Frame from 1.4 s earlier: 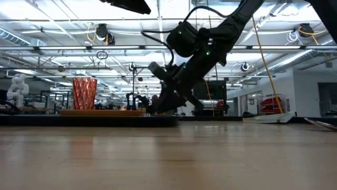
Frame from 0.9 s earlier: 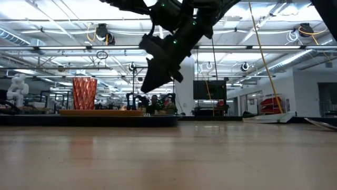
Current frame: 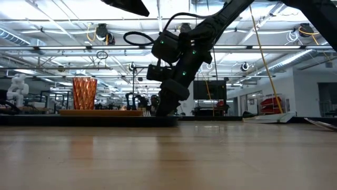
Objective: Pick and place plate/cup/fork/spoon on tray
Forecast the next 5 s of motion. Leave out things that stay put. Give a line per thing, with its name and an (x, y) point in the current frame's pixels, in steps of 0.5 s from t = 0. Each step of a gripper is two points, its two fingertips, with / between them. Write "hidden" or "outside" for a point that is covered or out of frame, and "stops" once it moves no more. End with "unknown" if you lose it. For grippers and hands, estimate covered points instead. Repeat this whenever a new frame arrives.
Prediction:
metal fork: (147, 115) (148, 115) (149, 115) (150, 113) (152, 113) (154, 114) stops
robot's left gripper: (144, 13)/(149, 14) (144, 14)/(149, 15) (144, 13)/(149, 15) (144, 12)/(149, 14) (145, 11)/(150, 12) (145, 11)/(150, 12) (145, 10)/(150, 11) (145, 10)/(150, 11) (146, 8)/(151, 9) outside outside
robot's right gripper: (158, 121)/(158, 121) (150, 115)/(150, 115) (159, 107)/(159, 107) (159, 118)/(159, 118) (154, 123)/(154, 122) (152, 121)/(153, 120) (152, 111)/(153, 111) (159, 105)/(159, 104) (160, 103)/(161, 102) (184, 78)/(184, 79) (246, 54)/(246, 55)

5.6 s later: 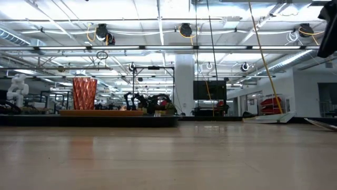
spoon with wooden handle: (326, 126) (326, 126) (326, 126) (326, 126) (326, 126) (321, 121) (293, 98) (222, 42) (184, 38) (170, 54) (169, 70)
robot's left gripper: outside outside (142, 6)/outside (144, 10)/(146, 2) (145, 8)/(147, 1) (146, 5)/outside (148, 2)/outside outside (140, 8)/(143, 1) (122, 6)/(125, 2) (122, 4)/(126, 1)
robot's right gripper: (323, 51)/(319, 53) outside outside outside outside outside (296, 96)/(296, 97) (215, 34)/(216, 36) (180, 33)/(181, 35) (169, 52)/(170, 54) (154, 60)/(156, 62)

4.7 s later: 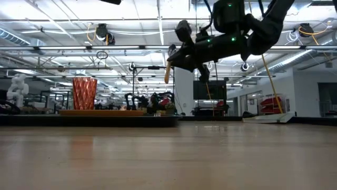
spoon with wooden handle: (170, 63) (168, 74) (167, 87) (167, 106) (167, 111) (168, 115) stops
robot's left gripper: (121, 2)/outside (122, 3)/outside (121, 1)/outside (121, 0)/outside (121, 0)/outside (121, 1)/outside (121, 1)/outside (121, 0)/outside outside outside (120, 36)/(121, 33)
robot's right gripper: (169, 59)/(170, 60) (155, 65)/(156, 67) (169, 80)/(171, 81) (167, 104)/(168, 105) (168, 109)/(169, 110) (170, 109)/(172, 110) (170, 109)/(174, 112) (156, 81)/(160, 84) (186, 42)/(187, 46) (231, 57)/(230, 59) (251, 56)/(251, 56)

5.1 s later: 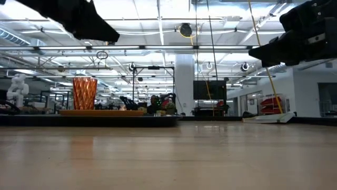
robot's left gripper: (118, 39)/(119, 37) (105, 40)/(105, 40) (99, 37)/(98, 37) (96, 47)/(95, 46) (96, 48)/(95, 47) (96, 48)/(96, 47) (96, 47)/(96, 47) (96, 47)/(96, 46) (96, 46)/(96, 46) (95, 46)/(95, 46) (90, 42)/(90, 42)
robot's right gripper: (253, 56)/(253, 56) (259, 47)/(259, 47) (260, 45)/(260, 45) (260, 45)/(260, 45) (265, 44)/(265, 44) (272, 38)/(272, 38) (273, 32)/(273, 32) (265, 46)/(265, 46) (263, 52)/(263, 52) stops

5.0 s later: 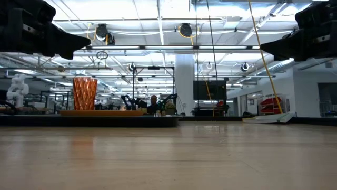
robot's left gripper: (90, 42)/(90, 42) (80, 43)/(80, 43) (79, 41)/(79, 41) (79, 50)/(79, 50) stops

